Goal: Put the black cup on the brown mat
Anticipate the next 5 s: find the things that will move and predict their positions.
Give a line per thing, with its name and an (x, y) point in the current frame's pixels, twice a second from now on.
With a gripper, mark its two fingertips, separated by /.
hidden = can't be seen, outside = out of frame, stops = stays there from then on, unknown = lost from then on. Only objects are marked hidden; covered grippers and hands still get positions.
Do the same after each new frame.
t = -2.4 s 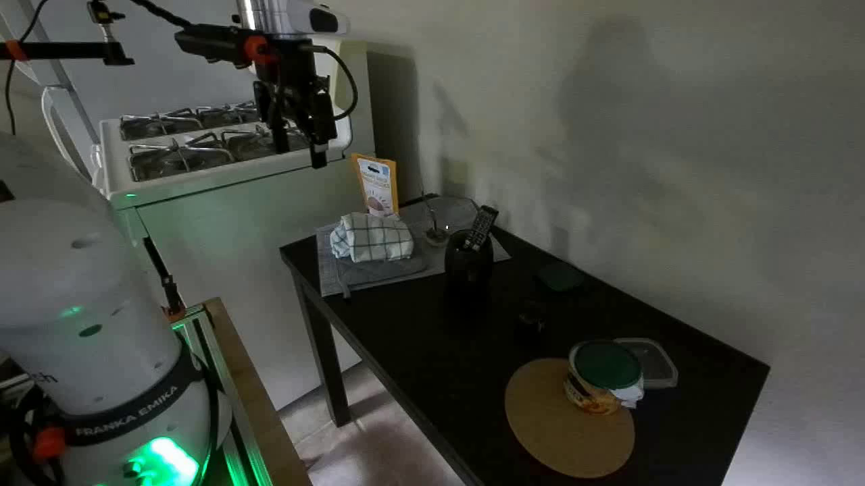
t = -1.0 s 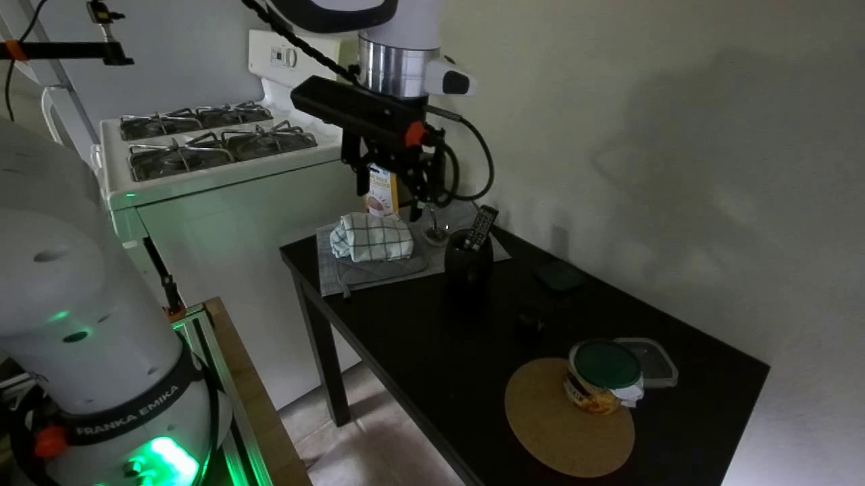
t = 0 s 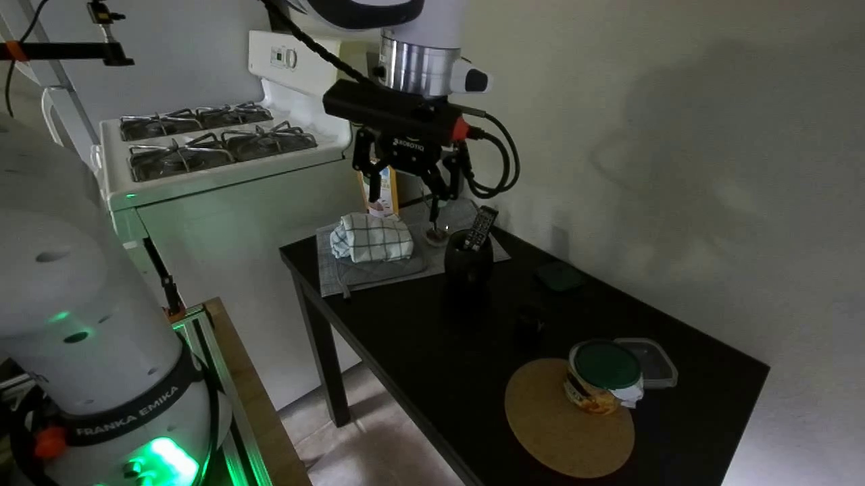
gripper: (433, 219)/(378, 202) (471, 254)/(418, 238) (498, 243)/(449, 234) (491, 242)/(444, 232) (481, 261)/(434, 249) (498, 268)/(452, 260) (504, 269)/(460, 264) (492, 270)/(466, 271) (483, 270)/(474, 271) (480, 271)/(470, 272) (476, 278)/(465, 277)

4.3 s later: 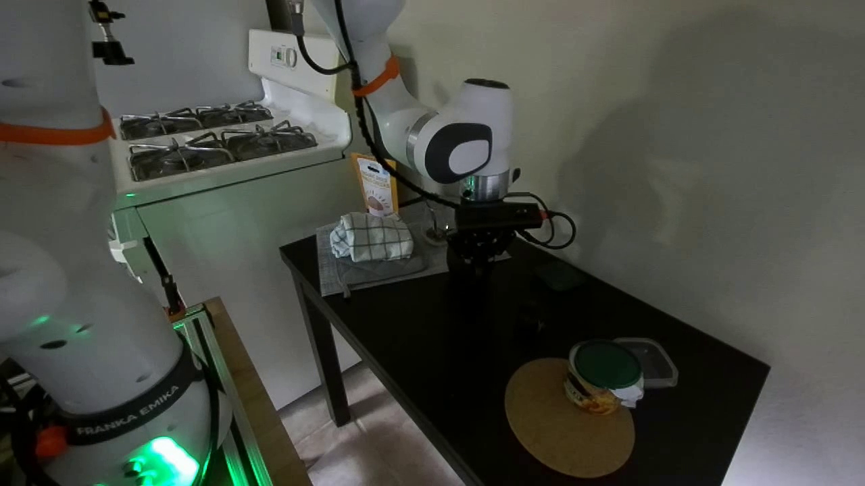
black cup with utensils: (470, 265) (467, 272) (481, 276) (496, 279) (489, 288) (474, 314) (478, 322) (496, 320) (487, 345) (493, 380) (518, 396)
gripper: (483, 270)/(473, 271) (476, 275)/(465, 274) (481, 288)/(470, 285) (495, 294)/(484, 289) (483, 298)/(473, 292) (449, 326)/(443, 318) (449, 339)/(446, 329) (472, 333)/(467, 323) (455, 352)/(452, 341) (449, 376)/(450, 364) (470, 396)/(473, 383)

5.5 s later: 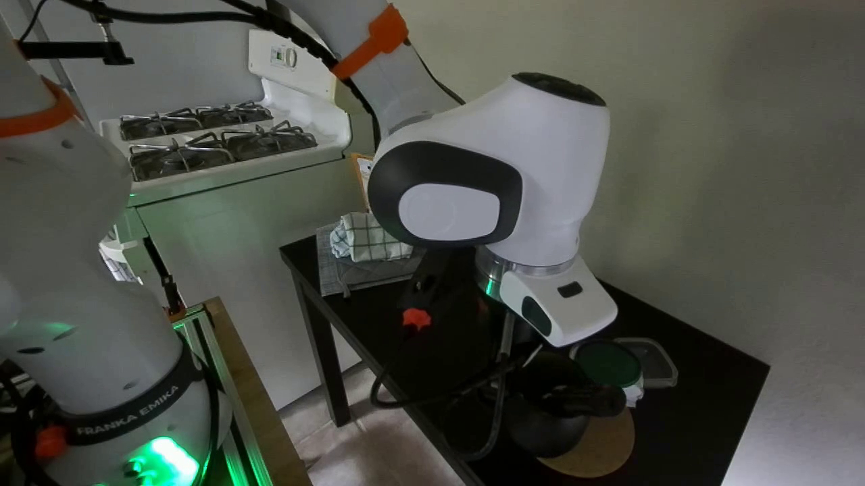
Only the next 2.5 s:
black cup with utensils: (546, 406) (563, 399) (569, 387) (559, 381) (550, 380) (546, 379)
gripper: (492, 397)/(495, 383) (508, 391)/(509, 378) (520, 383)/(521, 370) (510, 373)/(510, 361) (503, 379)/(504, 364) (504, 388)/(507, 346)

